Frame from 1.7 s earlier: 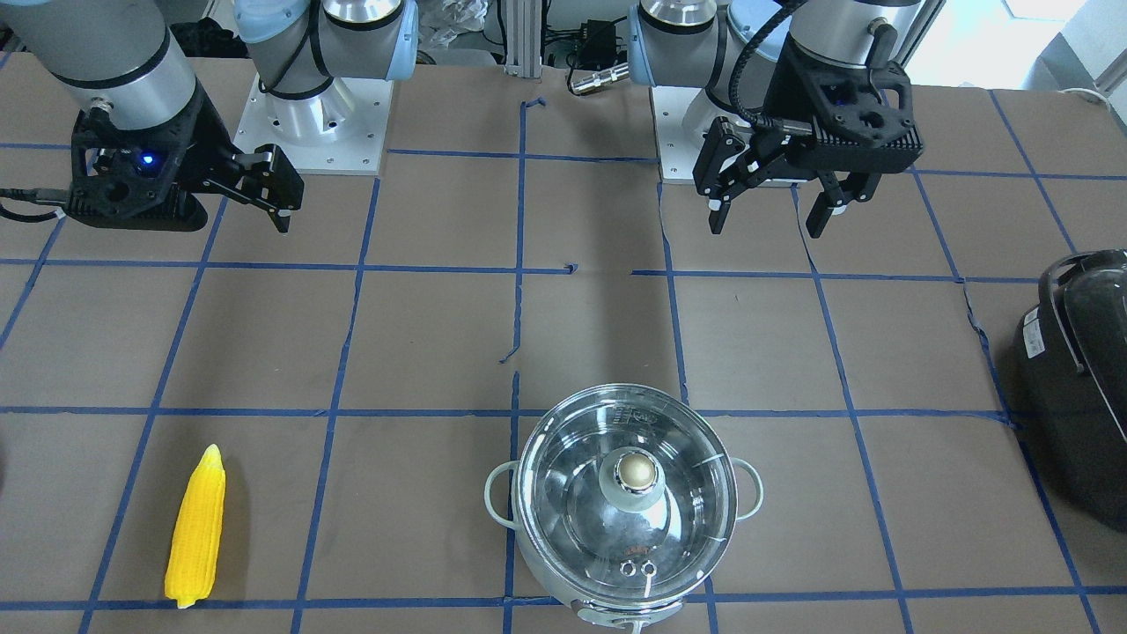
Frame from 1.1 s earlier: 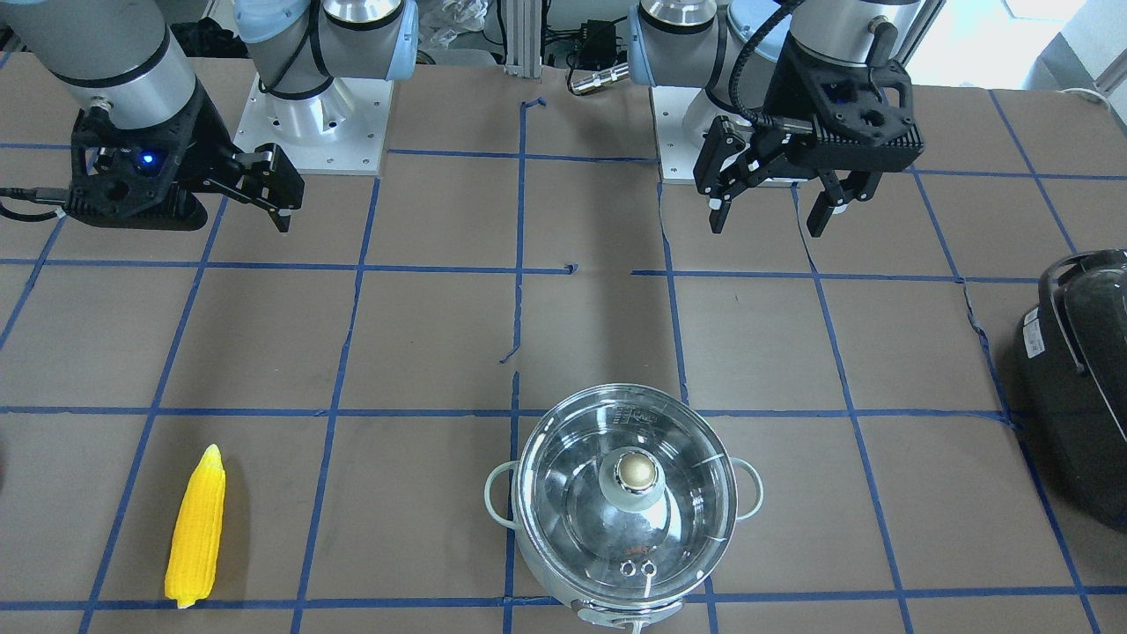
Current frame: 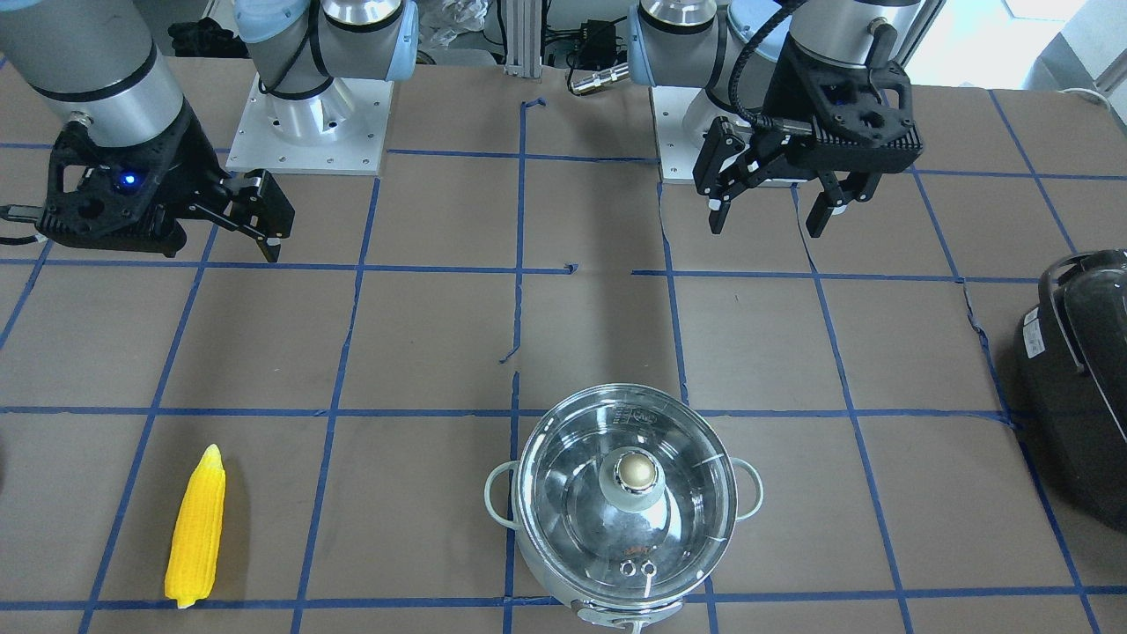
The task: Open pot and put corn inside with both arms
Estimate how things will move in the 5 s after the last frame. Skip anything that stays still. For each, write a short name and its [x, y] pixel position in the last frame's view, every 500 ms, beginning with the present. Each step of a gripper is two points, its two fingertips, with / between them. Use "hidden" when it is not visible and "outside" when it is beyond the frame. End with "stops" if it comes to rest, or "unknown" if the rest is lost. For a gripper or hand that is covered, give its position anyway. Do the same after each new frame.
yellow corn cob: [195, 527] [195, 527] [195, 527] [195, 527] [195, 527] [195, 527] [195, 527] [195, 527] [191, 530] [184, 535] [176, 540]
glass pot lid: [627, 486] [627, 486] [627, 486] [627, 486] [627, 486] [626, 487] [623, 489] [628, 487] [690, 471] [792, 449] [893, 428]
robot's left gripper: [806, 234]/[717, 230] [811, 261]/[721, 262] [765, 359]/[672, 364] [725, 416]/[636, 422] [691, 451]/[605, 458] [669, 471]/[586, 477] [661, 478]/[588, 484] [650, 479]/[605, 482] [721, 467]/[677, 471] [871, 442]/[826, 444] [921, 419]/[882, 421]
robot's right gripper: [271, 256]/[178, 250] [250, 275]/[155, 267] [201, 297]/[106, 285] [198, 314]/[104, 302] [196, 339]/[102, 327] [192, 376]/[99, 365] [207, 440]/[120, 435] [198, 474]/[119, 479] [217, 501]/[141, 513] [225, 511]/[153, 524] [198, 536]/[161, 544]

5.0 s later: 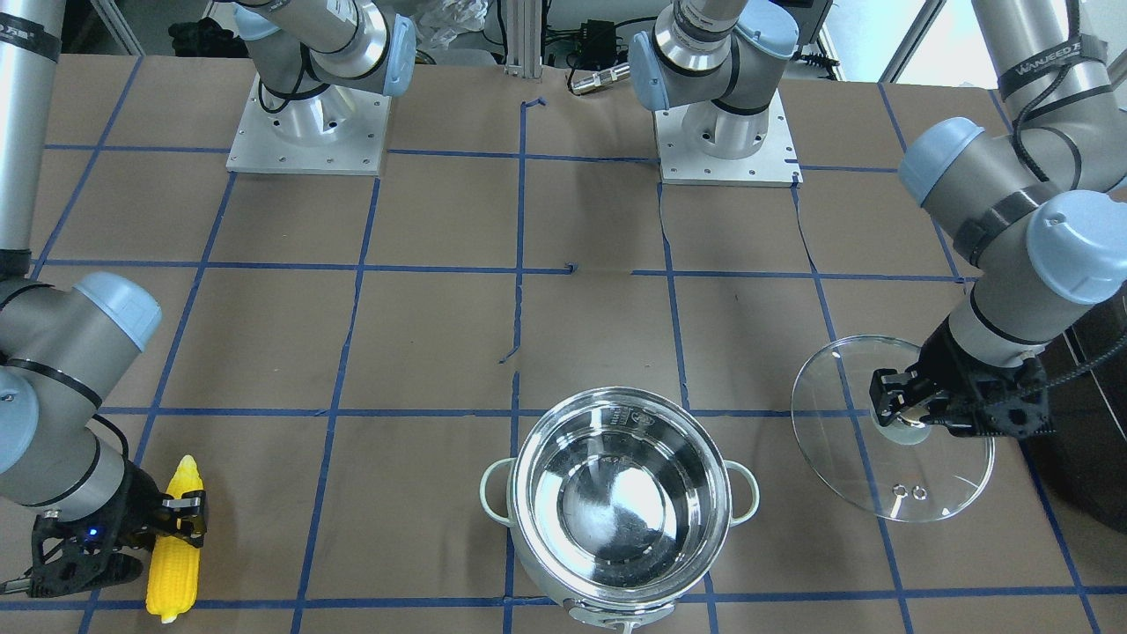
yellow corn cob: [176, 541] [199, 531] [268, 524] [425, 520] [583, 517] [612, 513] [618, 510] [625, 508] stops
glass pot lid: [893, 428] [880, 418] [871, 411] [868, 409] stops
robot's left gripper: [921, 419]/[882, 421] [910, 409]/[877, 411] [893, 403]/[861, 405] [890, 403]/[859, 405] [889, 400]/[858, 403] [891, 399]/[857, 402] [903, 395]/[849, 400] [918, 389]/[858, 395] [930, 362]/[862, 365] [902, 291]/[820, 297] [838, 222]/[749, 227]
robot's right gripper: [199, 536]/[162, 543] [166, 546]/[124, 551] [311, 513]/[271, 513] [489, 510]/[454, 510] [606, 502]/[574, 504] [634, 500]/[602, 502] [655, 478]/[583, 483] [652, 464]/[565, 473] [557, 466]/[460, 466] [385, 417]/[285, 407] [255, 329]/[152, 322]

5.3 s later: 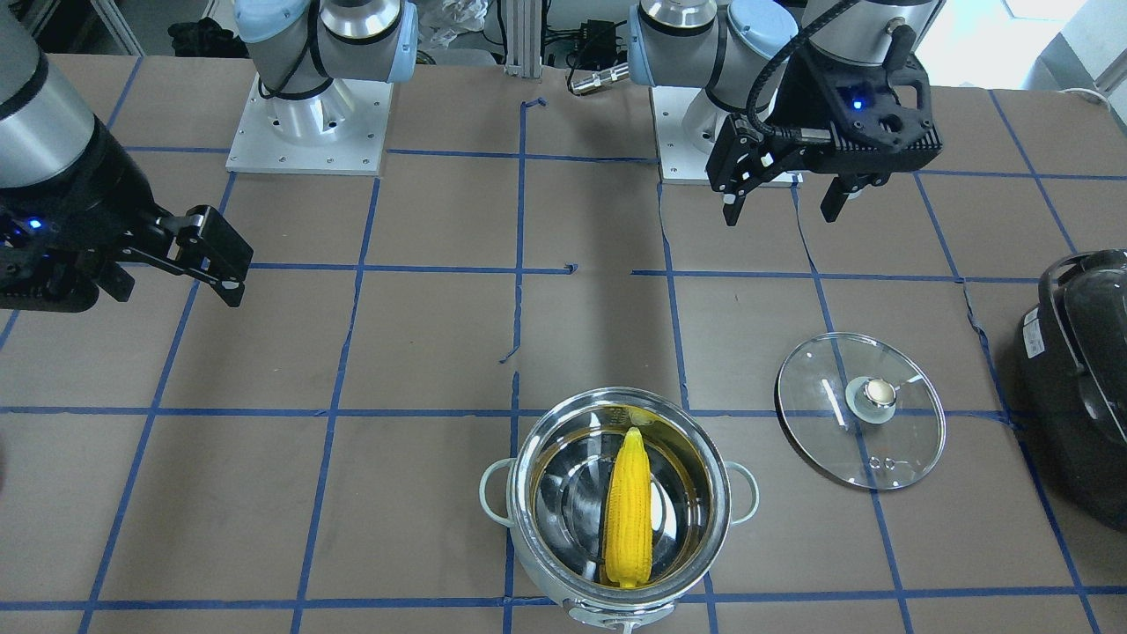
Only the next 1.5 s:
robot's right gripper: [236, 299]/[134, 294] [259, 284]/[163, 279] [285, 245]/[192, 242] [305, 236]/[215, 234]

